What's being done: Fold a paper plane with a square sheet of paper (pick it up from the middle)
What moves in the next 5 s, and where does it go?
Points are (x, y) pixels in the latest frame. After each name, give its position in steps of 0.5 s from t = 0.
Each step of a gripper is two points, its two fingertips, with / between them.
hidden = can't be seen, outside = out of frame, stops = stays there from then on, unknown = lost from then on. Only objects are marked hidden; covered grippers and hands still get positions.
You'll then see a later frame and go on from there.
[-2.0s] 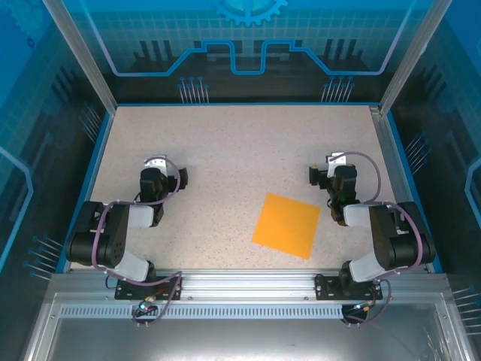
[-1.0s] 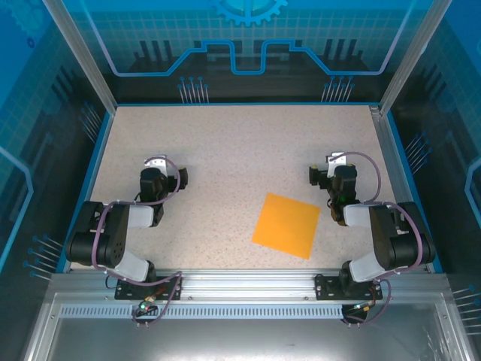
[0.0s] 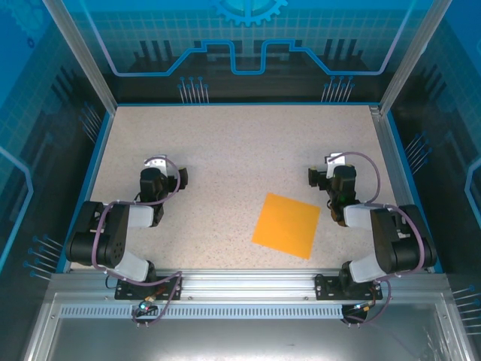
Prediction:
orange paper sheet: (286, 225) (286, 225) (286, 225) (278, 218) (264, 206) (260, 203) stops
robot's left gripper: (156, 171)/(180, 169) (155, 170)/(180, 169) (149, 170)/(171, 159) (170, 187)/(188, 175) (187, 196)/(203, 186) (198, 203)/(214, 196) (193, 203)/(211, 195) (193, 200)/(211, 193) (198, 206)/(215, 197) (203, 206)/(220, 197) (204, 204)/(221, 196)
robot's right gripper: (315, 168)/(341, 166) (313, 158)/(338, 164) (275, 209)/(297, 211) (261, 214)/(281, 214) (239, 197)/(257, 197) (245, 198)/(264, 199) (247, 198)/(266, 203) (246, 198)/(269, 201) (244, 202)/(268, 198) (243, 203)/(268, 202) (243, 204)/(267, 203)

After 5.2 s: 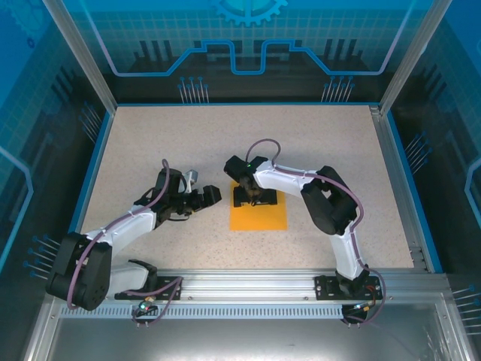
orange paper sheet: (258, 205) (258, 205) (258, 205) (258, 205) (258, 205) (253, 201) (248, 197) (243, 193) (250, 193) (256, 196) (255, 196)
robot's left gripper: (204, 204)/(221, 196) (204, 205)/(221, 197) (204, 205)/(221, 198) (205, 206)/(222, 199) (205, 206)/(222, 199) (205, 205)/(222, 198) (201, 203)/(219, 194) (204, 203)/(221, 194) (214, 203)/(230, 195) (216, 201)/(232, 193) (232, 196)/(240, 193)
robot's right gripper: (244, 204)/(268, 202) (242, 204)/(267, 203) (242, 203)/(267, 202) (243, 204)/(268, 204) (245, 204)/(267, 204) (251, 202)/(259, 202) (241, 189)/(247, 191) (242, 190)/(249, 193) (251, 189)/(265, 193) (258, 193)/(273, 197) (255, 193)/(273, 198)

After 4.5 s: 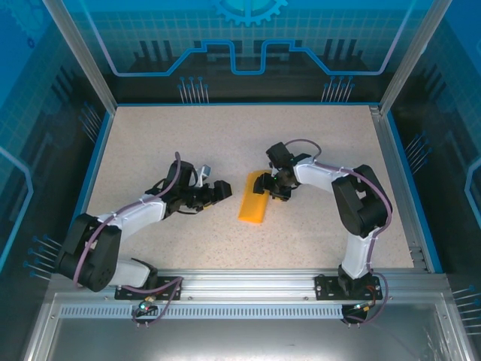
robot's left gripper: (216, 201)/(232, 193) (232, 196)/(240, 193) (243, 200)/(245, 198) (245, 202)/(247, 201) (245, 202)/(247, 201) (242, 200)/(248, 197) (220, 190)/(229, 185) (216, 194)/(225, 189) stops

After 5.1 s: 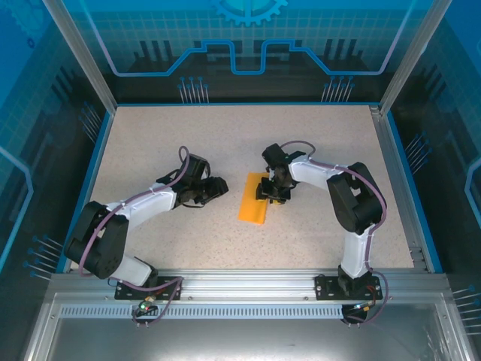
robot's left gripper: (216, 195)/(225, 190) (216, 195)/(225, 190) (219, 196)/(228, 192) (224, 196)/(233, 191) (224, 196)/(233, 192) (224, 197)/(234, 192) (226, 197)/(235, 193) (239, 195)/(243, 193) (249, 195)/(249, 195) (247, 198)/(247, 198) (247, 198)/(247, 198)

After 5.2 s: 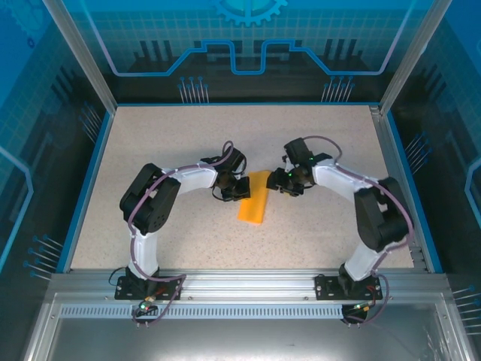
robot's right gripper: (269, 188)/(281, 192) (256, 194)/(258, 194) (266, 203)/(267, 203) (263, 200)/(264, 201) (262, 206)/(263, 206) (260, 206)/(262, 206) (261, 212)/(262, 212) (260, 216)/(261, 216) (259, 216)/(261, 216) (259, 219)/(260, 219) (259, 221)/(261, 221)

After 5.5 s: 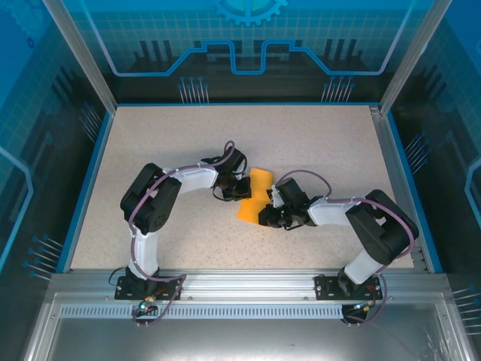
robot's right gripper: (259, 221)/(260, 221) (259, 222)/(260, 222) (260, 223)/(262, 223) (264, 226)/(266, 226) (264, 196)/(266, 197) (266, 199)/(268, 200) (267, 196)/(269, 196) (267, 193)/(269, 194) (267, 184)/(269, 185) (268, 186)/(269, 187) (269, 182)/(271, 183)

